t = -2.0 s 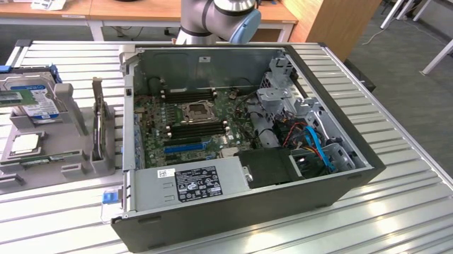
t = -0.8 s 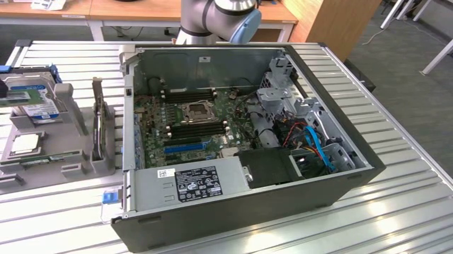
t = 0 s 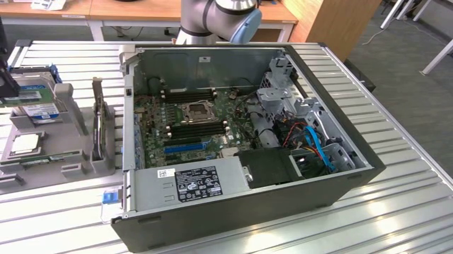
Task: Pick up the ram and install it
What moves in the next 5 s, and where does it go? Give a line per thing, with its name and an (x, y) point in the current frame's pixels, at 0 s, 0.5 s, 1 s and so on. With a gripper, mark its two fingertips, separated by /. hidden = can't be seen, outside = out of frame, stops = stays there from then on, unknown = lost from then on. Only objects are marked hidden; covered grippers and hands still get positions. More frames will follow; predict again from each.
green RAM stick: (26, 97) (30, 97) (33, 97) (37, 97) (41, 97) (45, 96) (49, 96) (54, 96) (61, 95) (70, 95) (79, 95)
gripper: (14, 93)/(14, 94) (22, 93)/(22, 93) (30, 92)/(30, 93) (39, 92)/(38, 92) (47, 91)/(47, 92) (54, 91)/(54, 92) (63, 91)/(62, 91) (72, 90)/(72, 91) (80, 90)/(80, 90) (89, 89)/(89, 90) (98, 89)/(98, 89)

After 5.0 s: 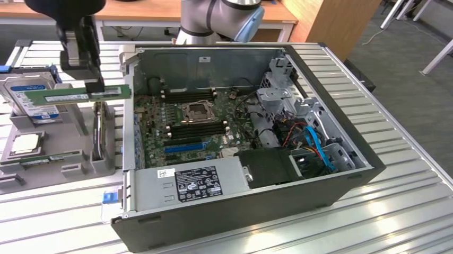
green RAM stick: (79, 95) (89, 94) (98, 94) (109, 93) (118, 92) (127, 92) (136, 92) (145, 91) (155, 91) (165, 90) (174, 90)
gripper: (98, 89)/(98, 89) (108, 88)/(108, 89) (117, 88)/(117, 89) (127, 87)/(127, 88) (135, 87)/(135, 88) (143, 87)/(143, 87) (152, 86)/(152, 87) (161, 86)/(161, 86) (170, 85)/(170, 86) (179, 85)/(179, 85) (189, 84)/(190, 85)

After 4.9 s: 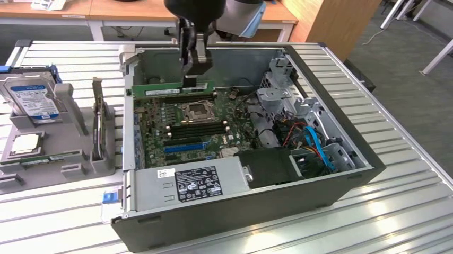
green RAM stick: (173, 90) (181, 90) (189, 89) (196, 89) (202, 89) (204, 89) (206, 88) (208, 88) (208, 86) (207, 84) (206, 81)
gripper: (188, 85)/(188, 85) (195, 84)/(196, 85) (203, 84)/(203, 84) (211, 84)/(211, 84) (216, 83)/(217, 84) (221, 83)/(222, 84) (222, 83)/(222, 83) (222, 82)/(222, 83) (221, 81)/(222, 81) (220, 78)/(221, 79) (219, 75)/(219, 76)

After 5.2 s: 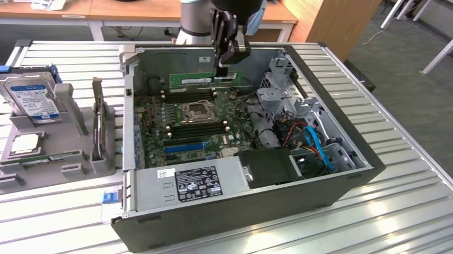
green RAM stick: (206, 80) (204, 77) (203, 74) (202, 72) (201, 70) (201, 70) (201, 70) (200, 71) (200, 74) (200, 76) (200, 79)
gripper: (219, 74)/(219, 75) (217, 72)/(218, 72) (216, 69)/(217, 69) (216, 67)/(216, 67) (215, 65)/(215, 66) (215, 65)/(215, 65) (215, 65)/(215, 65) (214, 66)/(215, 67) (214, 69)/(214, 69) (214, 72)/(214, 72) (213, 74)/(213, 75)

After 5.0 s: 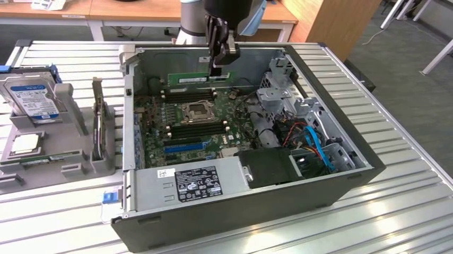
green RAM stick: (200, 79) (200, 82) (200, 84) (200, 86) (200, 88) (200, 90) (200, 91) stops
gripper: (213, 74)/(213, 75) (213, 77)/(213, 77) (213, 79)/(213, 79) (212, 81)/(212, 82) (212, 83)/(212, 84) (212, 85)/(212, 86) (212, 87)/(212, 87) stops

